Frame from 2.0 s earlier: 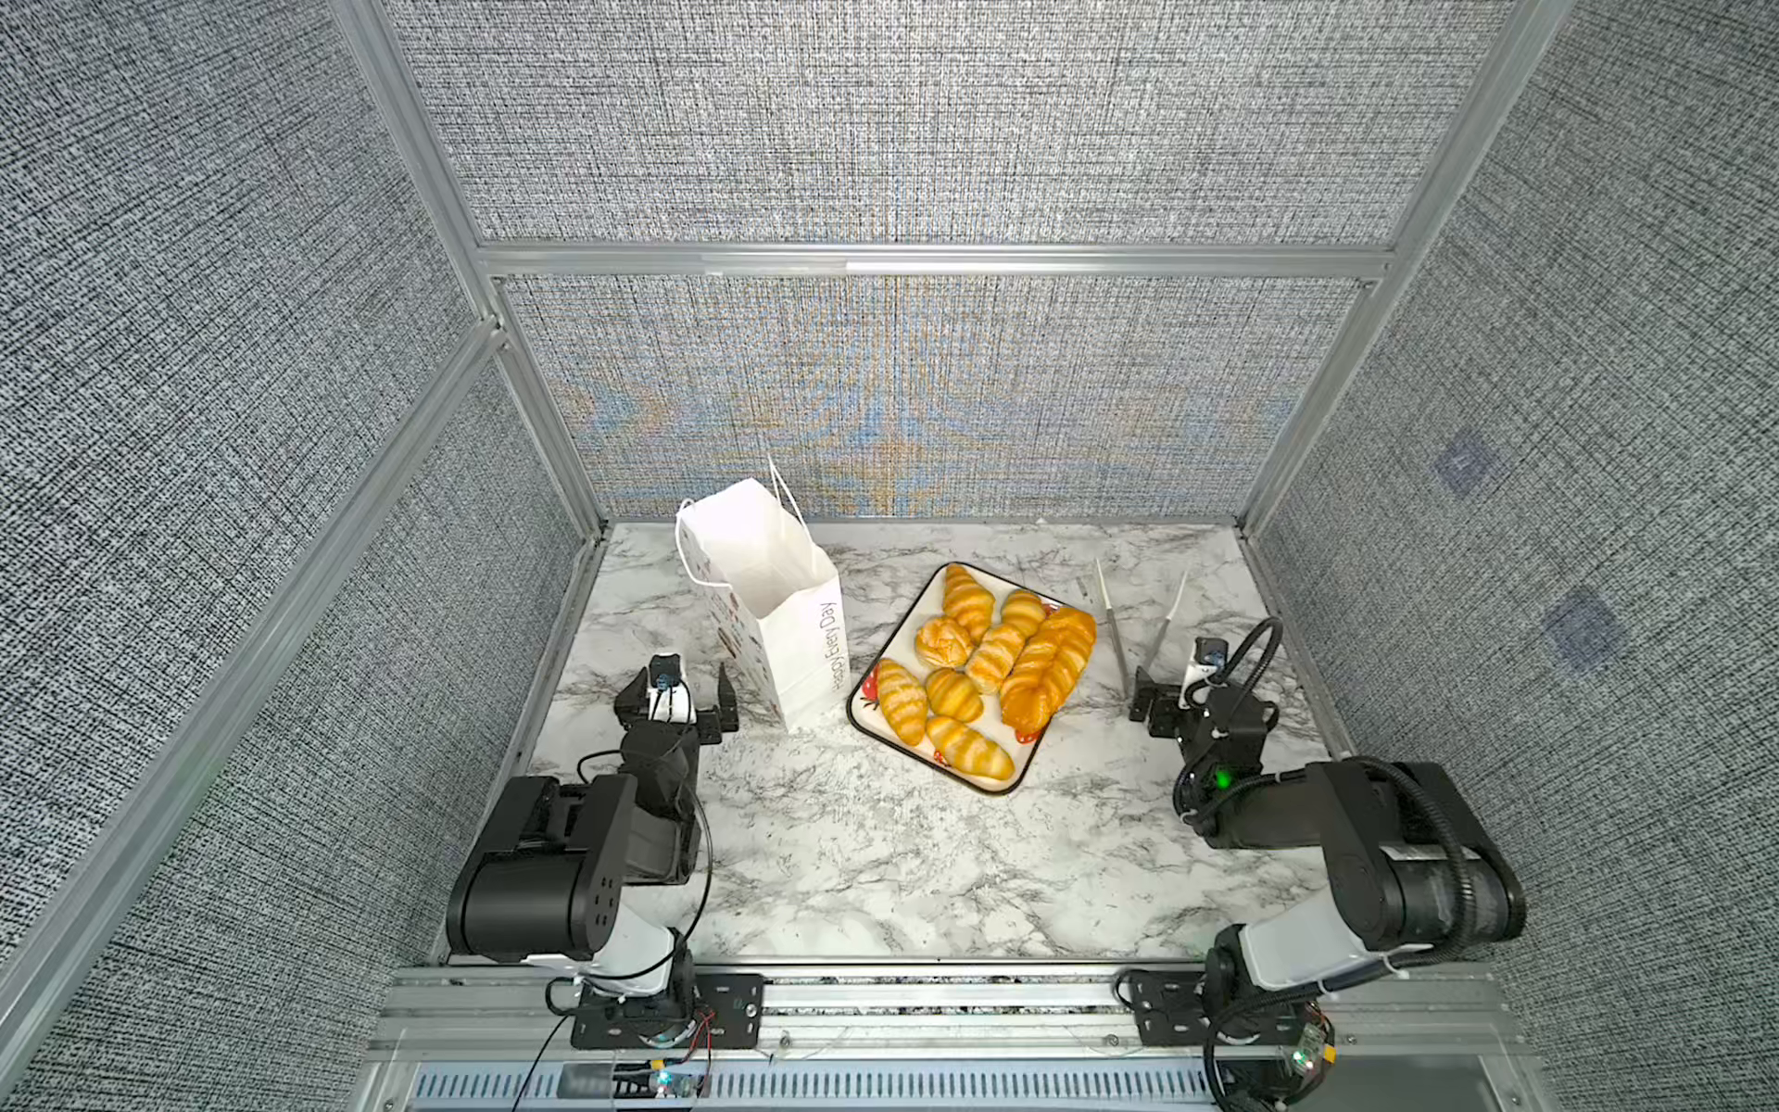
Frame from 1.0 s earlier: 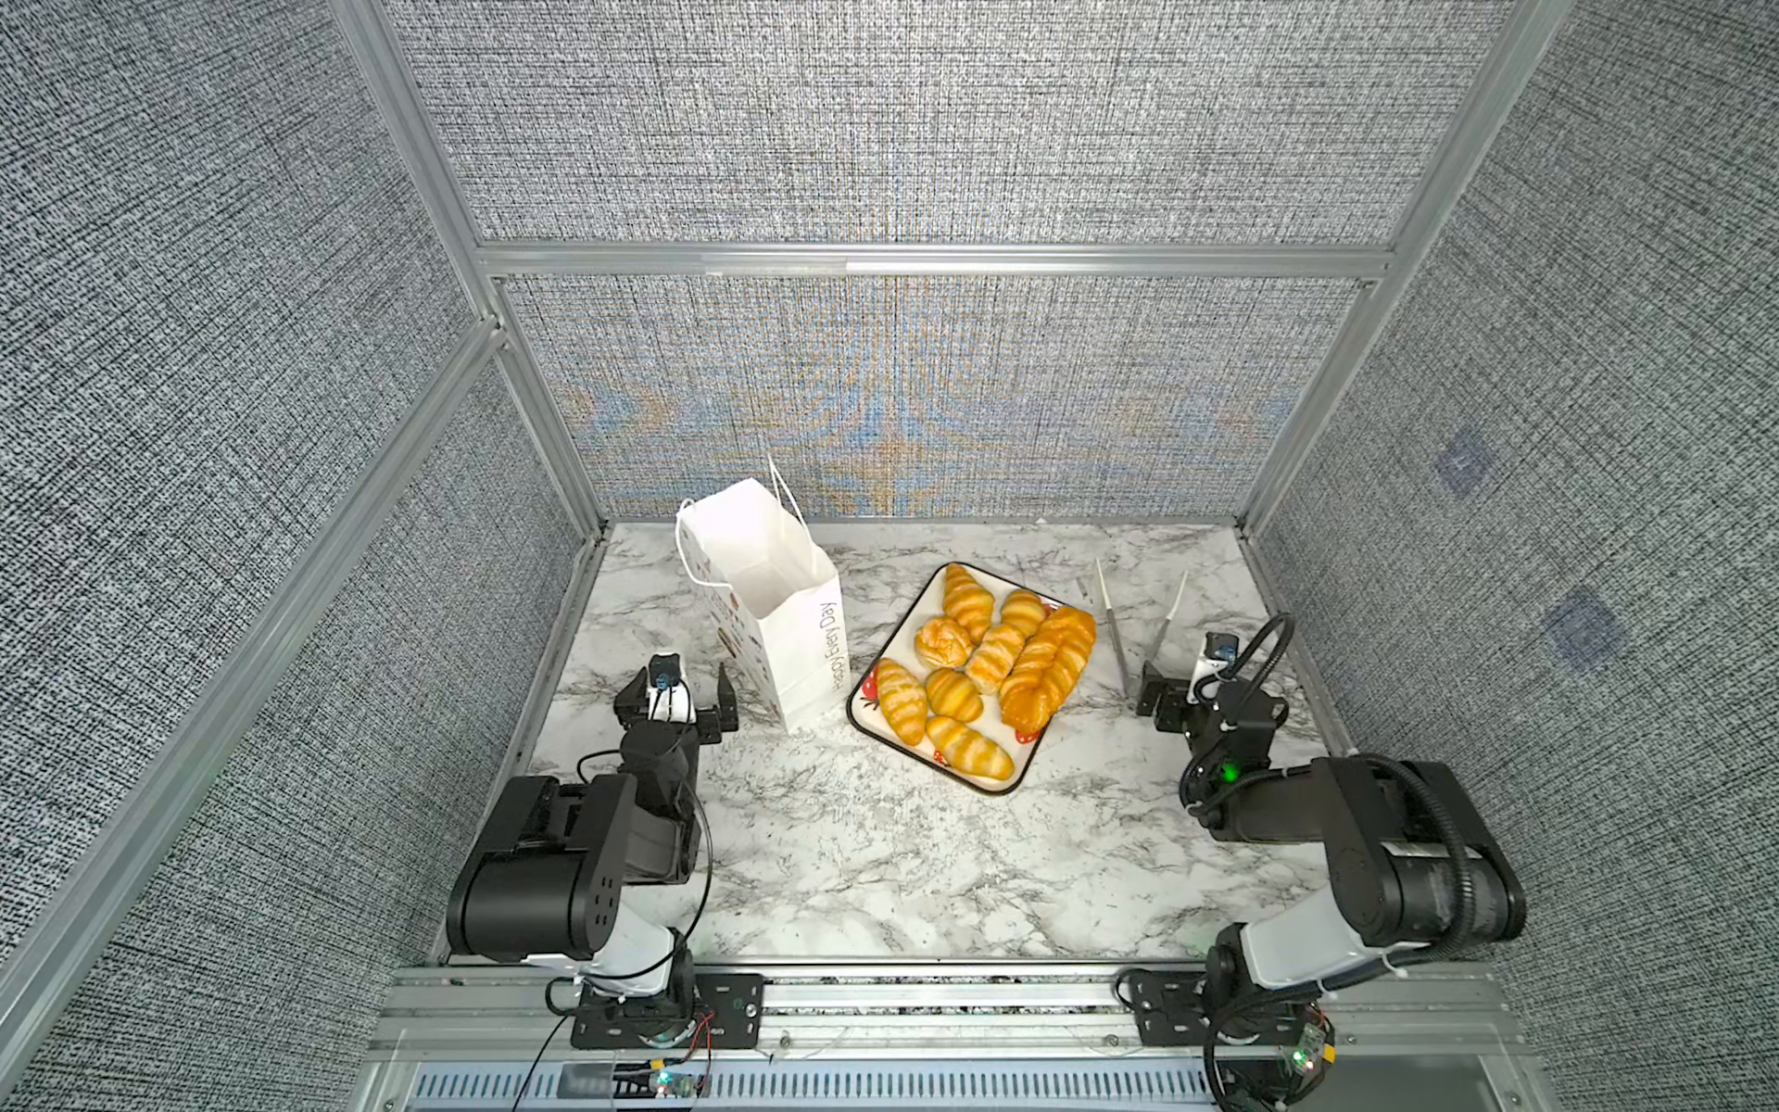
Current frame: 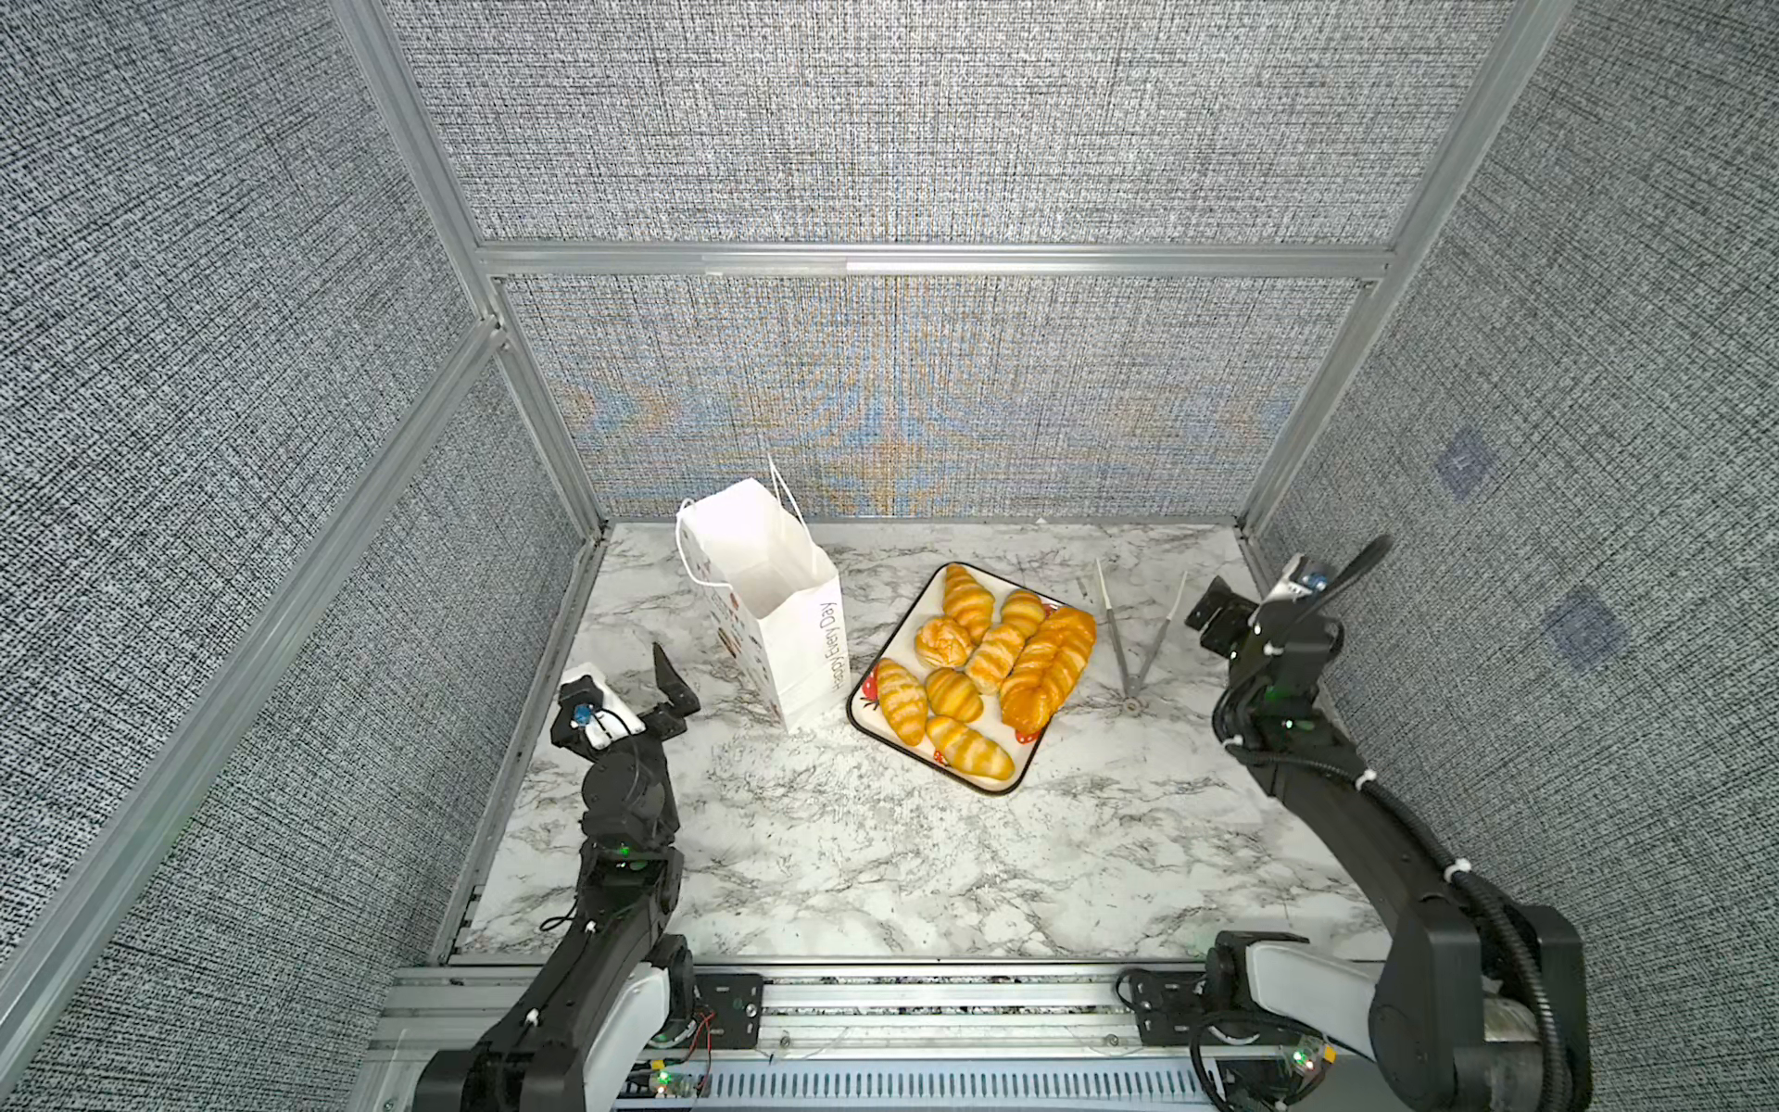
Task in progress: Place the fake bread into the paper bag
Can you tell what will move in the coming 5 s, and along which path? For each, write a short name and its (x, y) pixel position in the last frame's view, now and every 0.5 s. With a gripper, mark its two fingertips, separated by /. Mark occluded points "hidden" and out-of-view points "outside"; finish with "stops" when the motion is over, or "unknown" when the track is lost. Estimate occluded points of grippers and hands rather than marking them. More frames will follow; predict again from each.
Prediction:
left gripper: (575, 684)/(656, 642) (564, 589)/(656, 575) (662, 545)/(698, 525) (673, 547)/(688, 532) (675, 554)/(684, 545) stops
right gripper: (1209, 581)/(1284, 595) (1192, 564)/(1257, 584) (1159, 598)/(1223, 617) (1143, 616)/(1209, 633) (1124, 618)/(1191, 630) (1111, 624)/(1178, 632) (1106, 633)/(1171, 637) (1104, 637)/(1164, 640) (1108, 639)/(1158, 642) (1119, 639)/(1163, 642) (1133, 637)/(1175, 640)

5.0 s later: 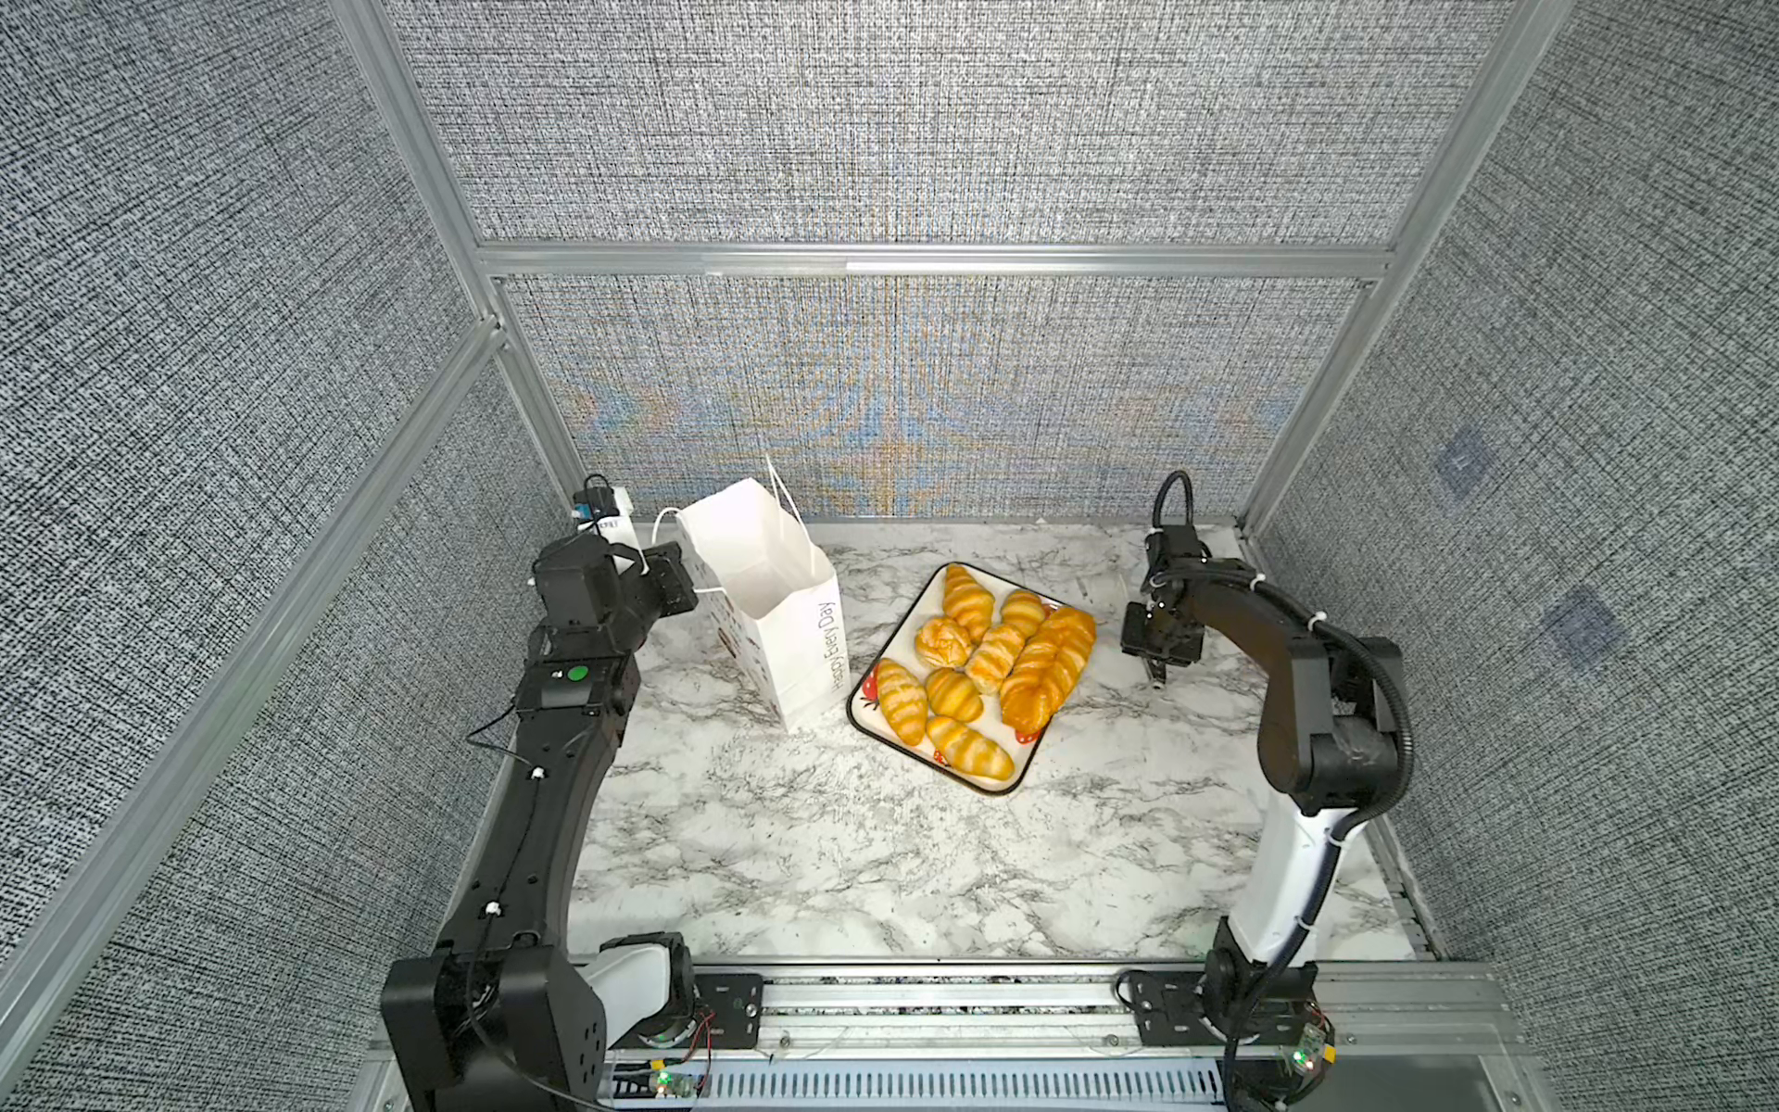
tongs with white slotted tips: (1156, 614) (1167, 609) (1159, 612) (1130, 650) (1104, 682) (1095, 687) (1090, 687) (1093, 686) (1102, 668) (1097, 630) (1053, 564)
long braided bread loaf: (1048, 670) (1048, 670) (1048, 670) (1048, 670) (1048, 670) (1048, 670) (1048, 670) (1048, 669) (1054, 646) (1042, 599) (987, 522)
right gripper: (1134, 637)/(1176, 639) (1142, 634)/(1184, 637) (1140, 637)/(1181, 639) (1115, 671)/(1150, 664) (1093, 699)/(1124, 685) (1084, 703)/(1114, 689) (1079, 701)/(1109, 689) (1087, 700)/(1109, 689) (1090, 684)/(1116, 673) (1084, 655)/(1113, 644) (1043, 602)/(1076, 590)

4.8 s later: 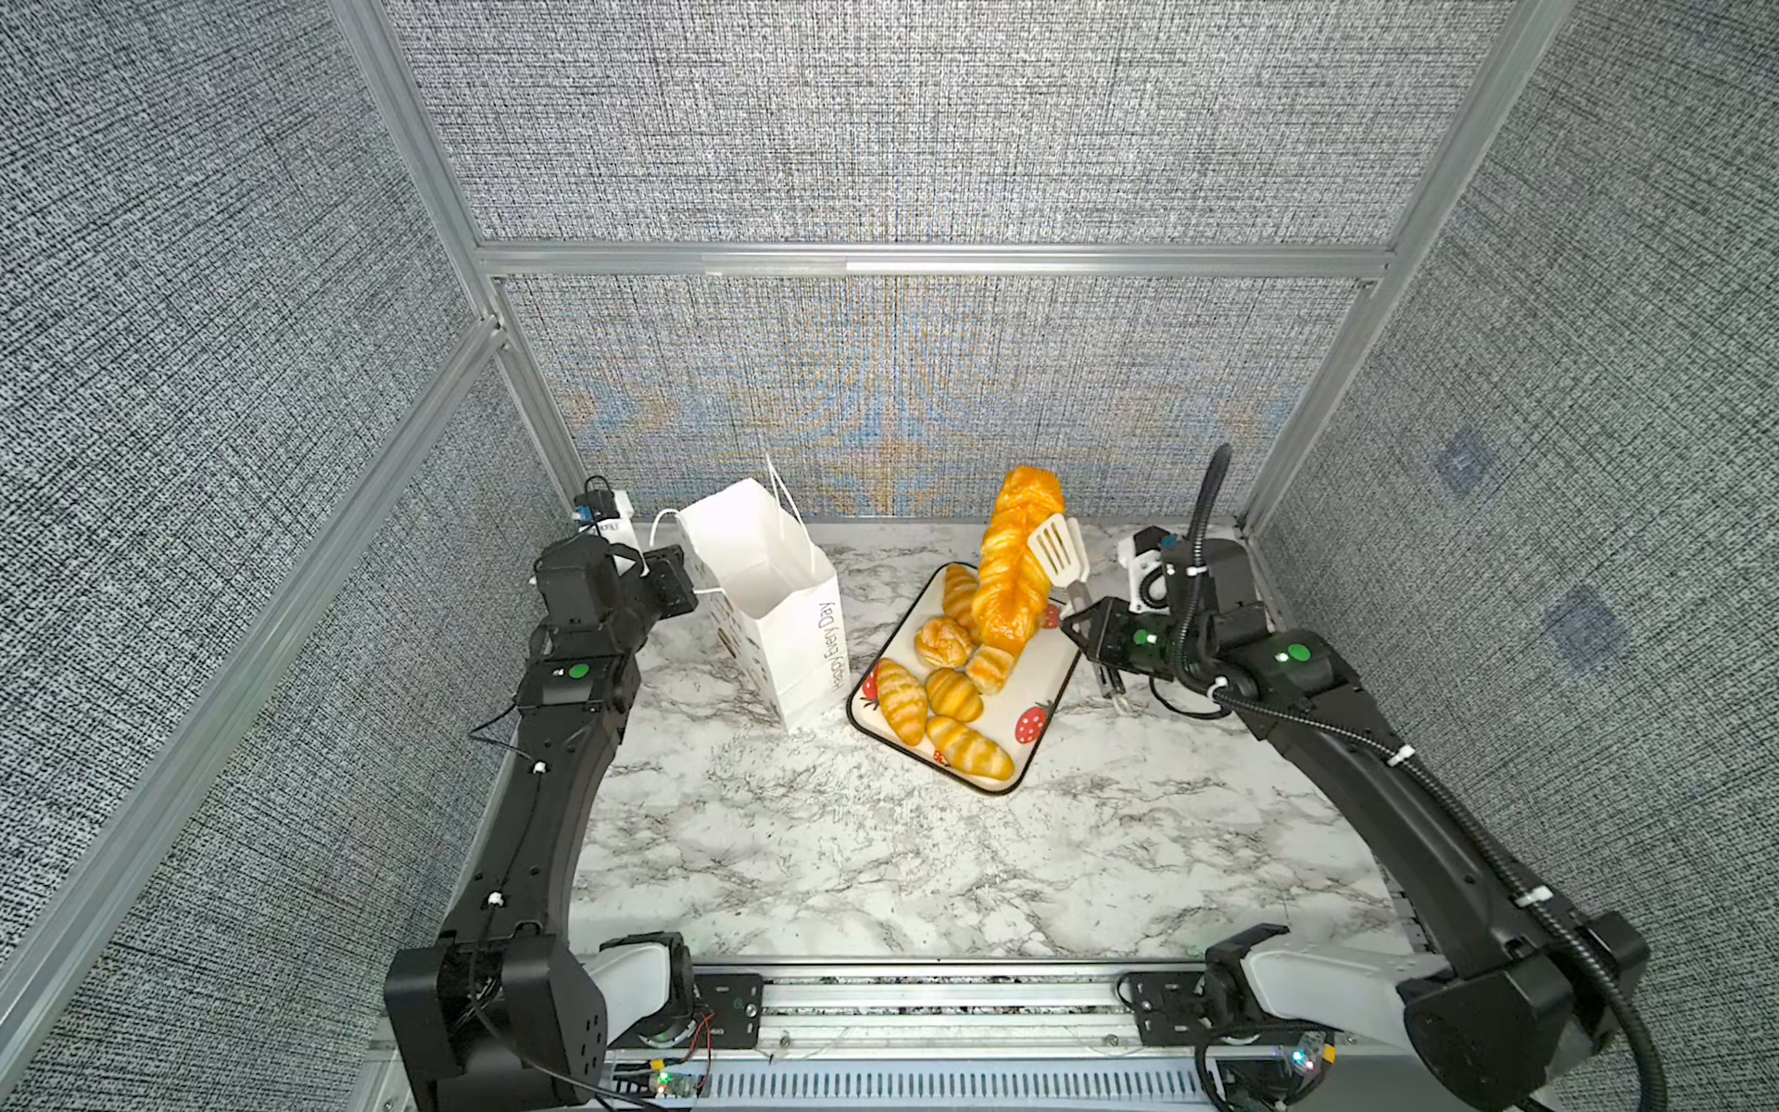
tongs with white slotted tips: (1078, 595) (1015, 517) (904, 488) (832, 487) (809, 512) (823, 545) (830, 564) (831, 574) (831, 578) (831, 554) (885, 520)
long braided bread loaf: (1017, 559) (942, 467) (817, 440) (744, 445) (728, 481) (746, 521) (757, 543) (759, 556) (768, 608) (773, 634) (773, 634)
right gripper: (1067, 628)/(1098, 617) (1006, 562)/(1042, 550) (904, 530)/(938, 519) (837, 525)/(869, 512) (814, 548)/(845, 534) (826, 575)/(857, 562) (831, 590)/(862, 576) (828, 599)/(863, 582) (826, 603)/(864, 584) (826, 585)/(866, 565) (876, 557)/(917, 541)

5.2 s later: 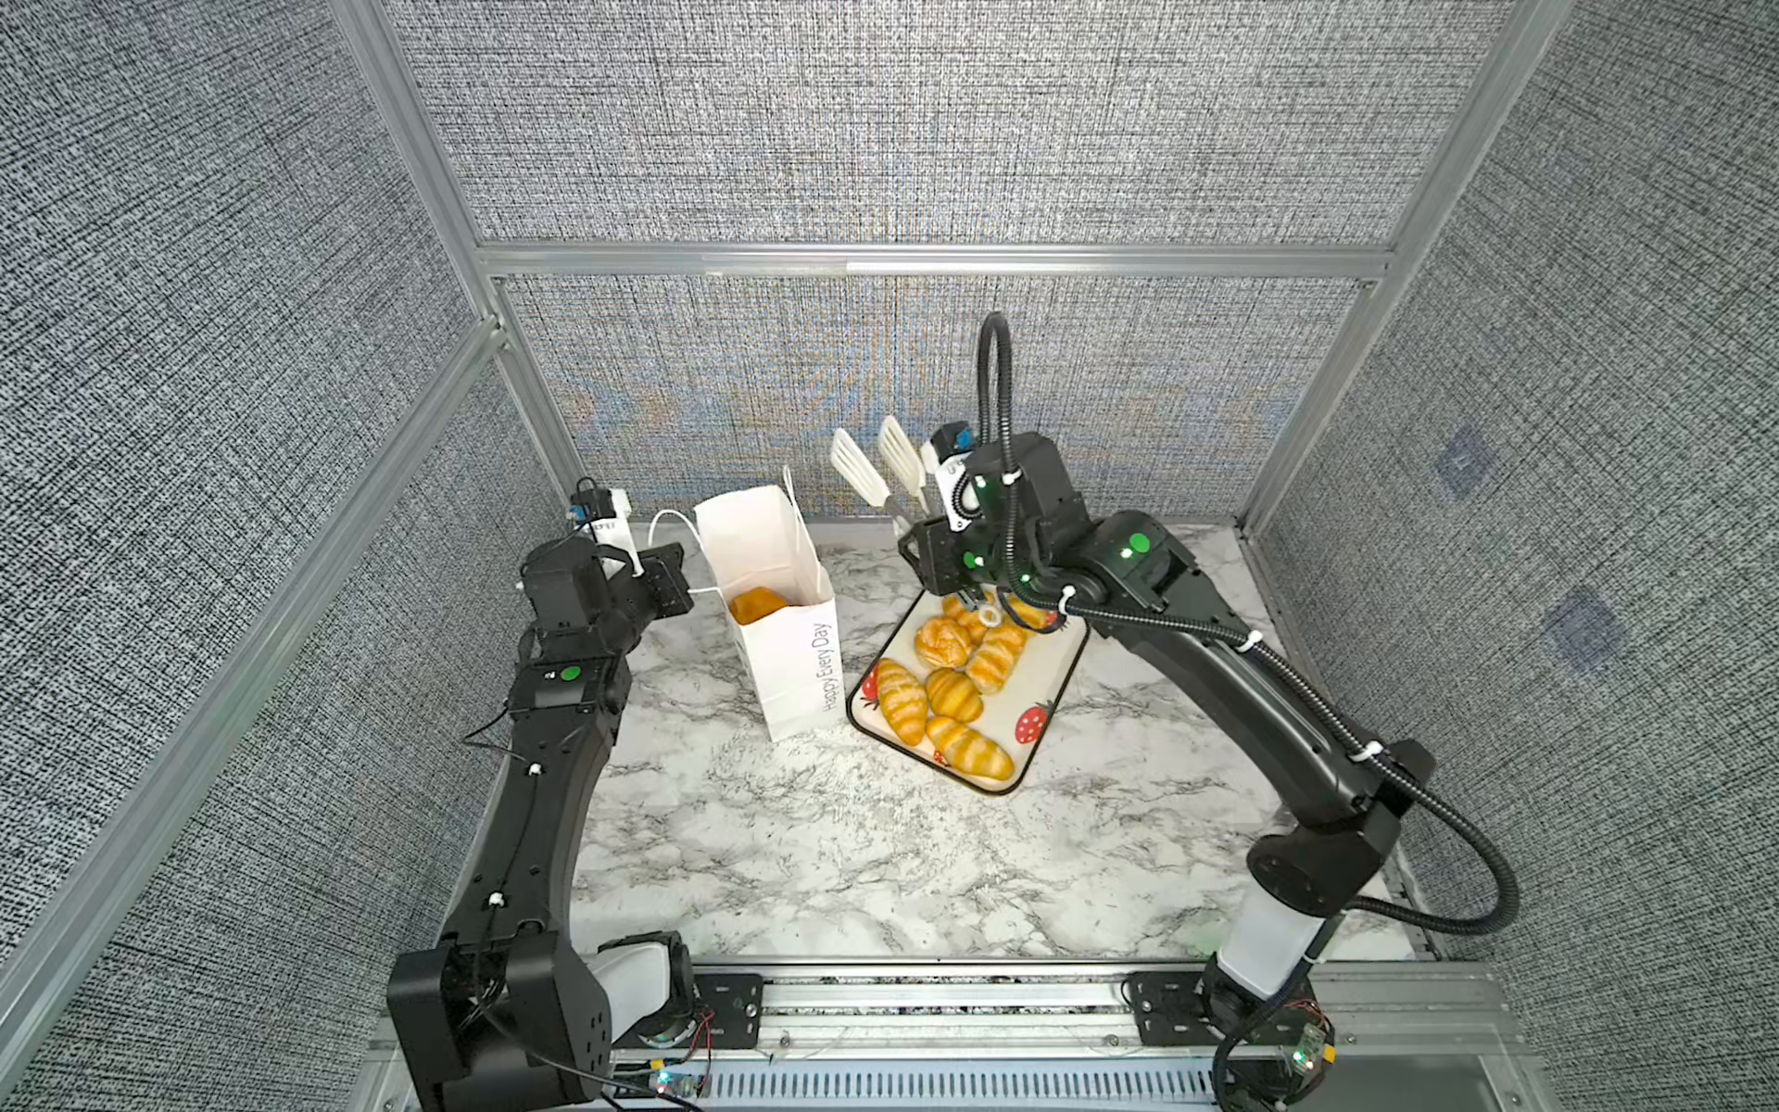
tongs with white slotted tips: (912, 509) (1005, 540) (1031, 605) (1025, 633) (1019, 651) (1013, 660) (1010, 664) (1009, 664) (1014, 660) (1025, 653) (1029, 631)
oblong striped bread roll: (995, 656) (995, 656) (995, 656) (995, 656) (995, 656) (995, 656) (995, 656) (995, 656) (999, 650) (1005, 639) (1004, 610)
right gripper: (901, 548)/(942, 534) (987, 570)/(1029, 561) (1009, 627)/(1050, 618) (1009, 655)/(1047, 644) (1007, 669)/(1043, 660) (1000, 679)/(1036, 671) (994, 683)/(1028, 675) (994, 684)/(1026, 676) (1001, 680)/(1031, 671) (1011, 672)/(1041, 664) (1015, 653)/(1048, 645)

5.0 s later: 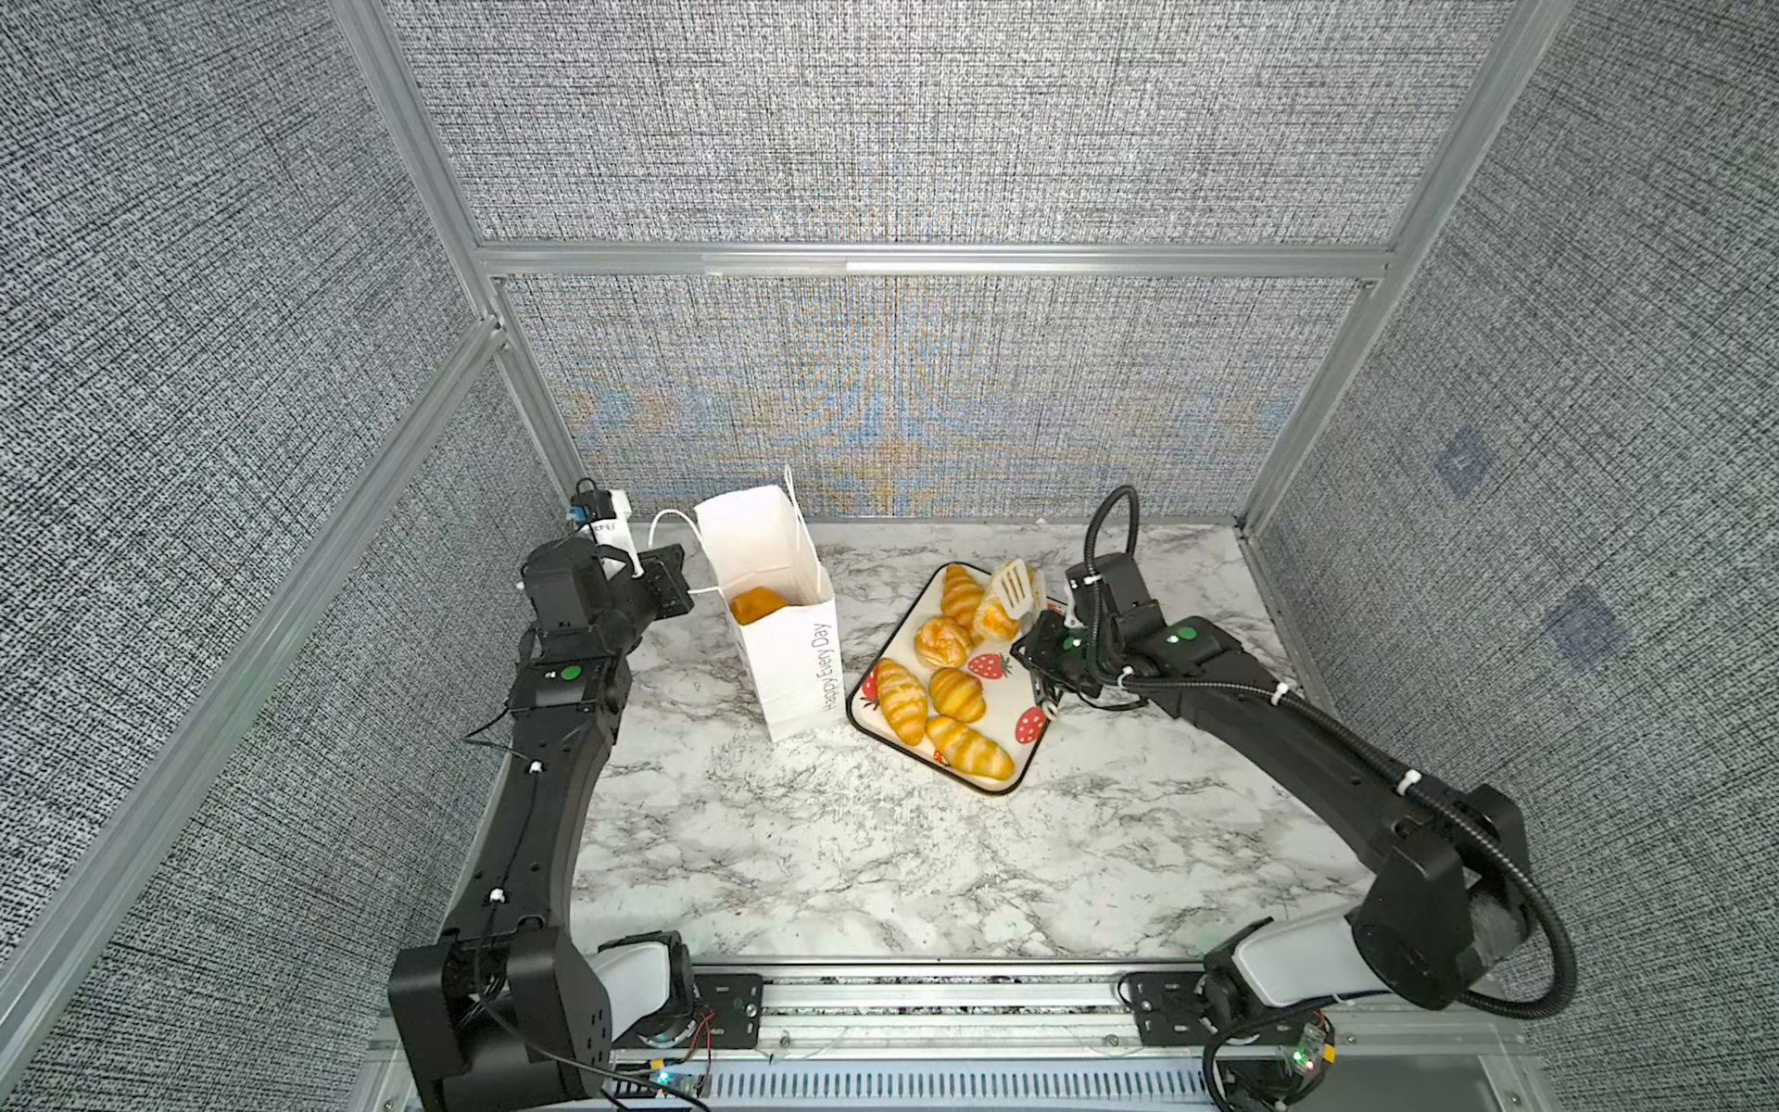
tongs with white slotted tips: (1028, 628) (1007, 583) (962, 539) (877, 529) (824, 554) (813, 574) (826, 587) (823, 595) (826, 589) (822, 573) (865, 549)
oblong striped bread roll: (1004, 606) (970, 535) (910, 481) (813, 473) (753, 508) (751, 536) (778, 553) (778, 562) hidden hidden hidden
right gripper: (1015, 651)/(1048, 642) (991, 609)/(1030, 600) (946, 575)/(990, 569) (865, 570)/(910, 560) (813, 592)/(857, 577) (805, 608)/(847, 592) (823, 617)/(859, 600) (820, 623)/(856, 606) (814, 623)/(859, 600) (812, 613)/(859, 591) (853, 592)/(902, 573)

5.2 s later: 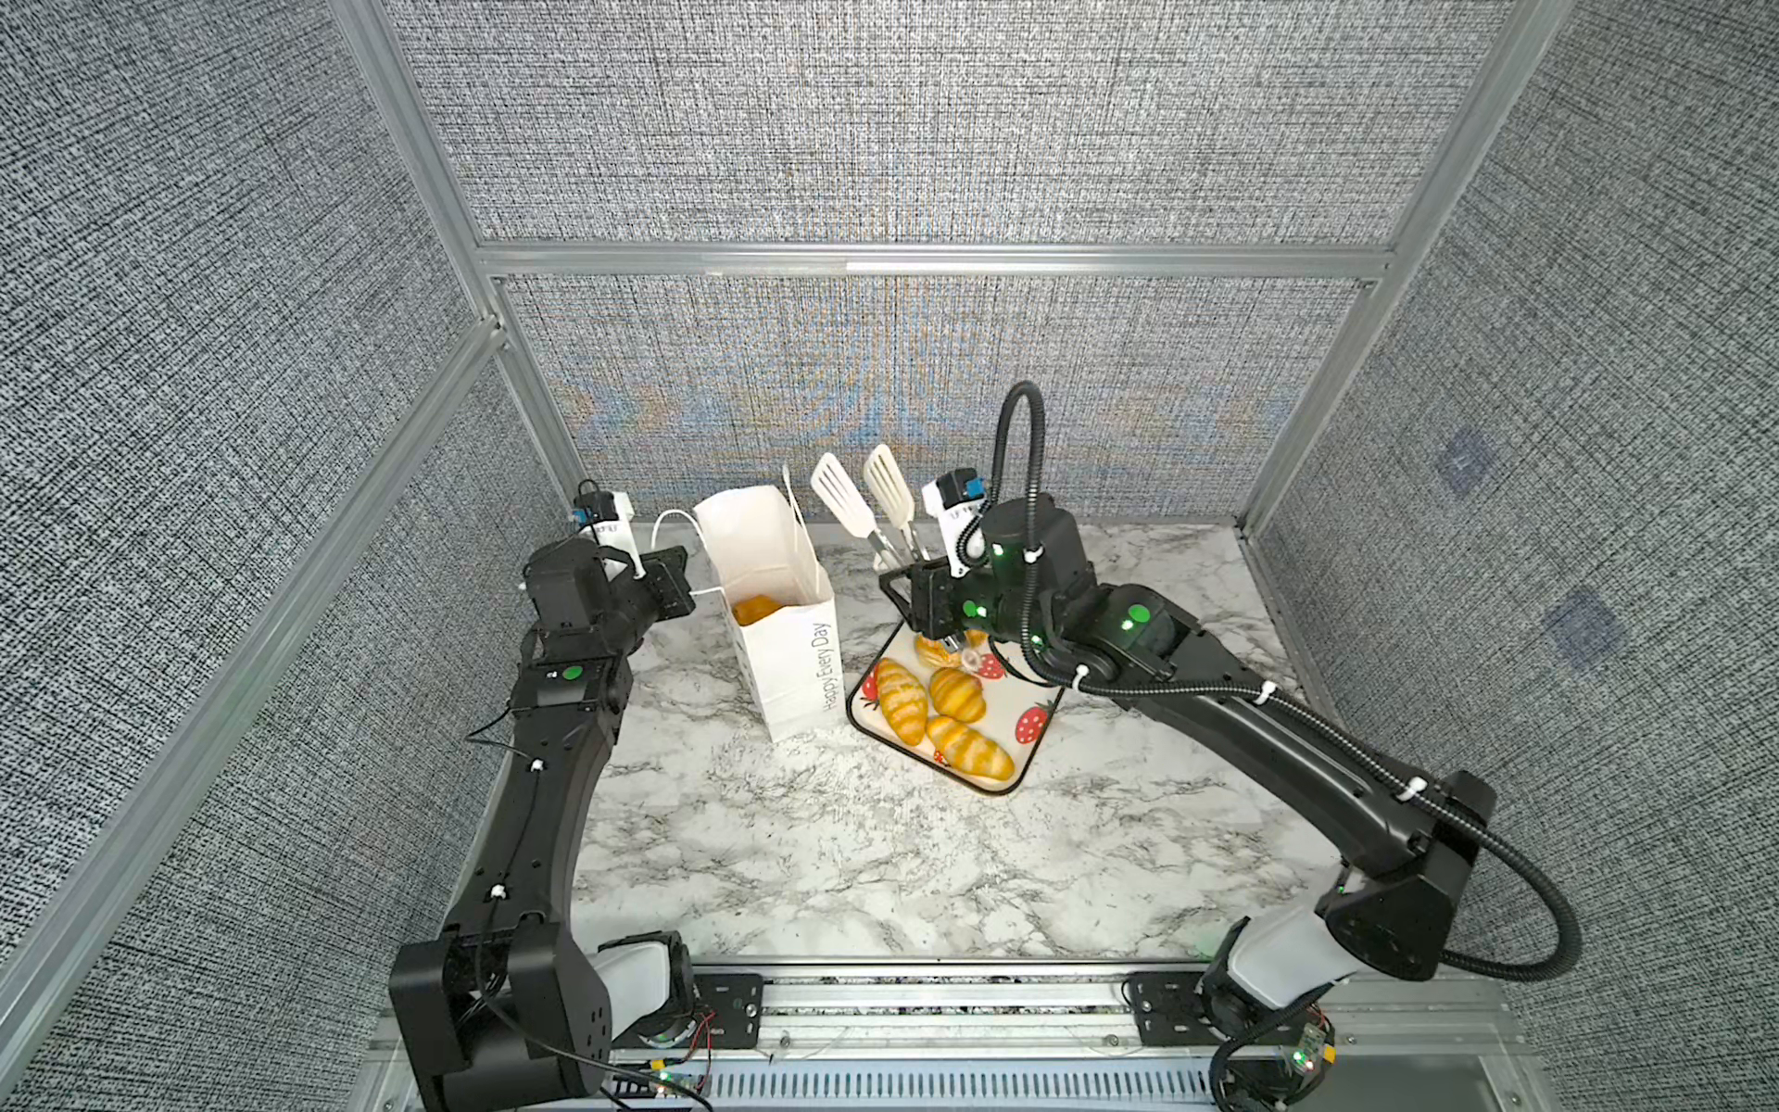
tongs with white slotted tips: (895, 537) (995, 553) (1038, 591) (1043, 613) (1043, 621) (1036, 626) (1035, 630) (1033, 634) (1033, 632) (1042, 608) (1019, 562)
small round striped bun: hidden hidden (1017, 617) (1017, 617) (1017, 617) (1017, 617) (1016, 616) (1015, 615) (1015, 608) (1017, 578) (986, 521)
right gripper: (881, 581)/(931, 564) (976, 585)/(1022, 575) (1019, 618)/(1060, 609) (1026, 638)/(1065, 629) (1027, 642)/(1066, 634) (1023, 643)/(1059, 634) (1023, 646)/(1057, 637) (1023, 648)/(1055, 640) (1024, 647)/(1054, 638) (1028, 627)/(1059, 619) (1005, 592)/(1038, 581)

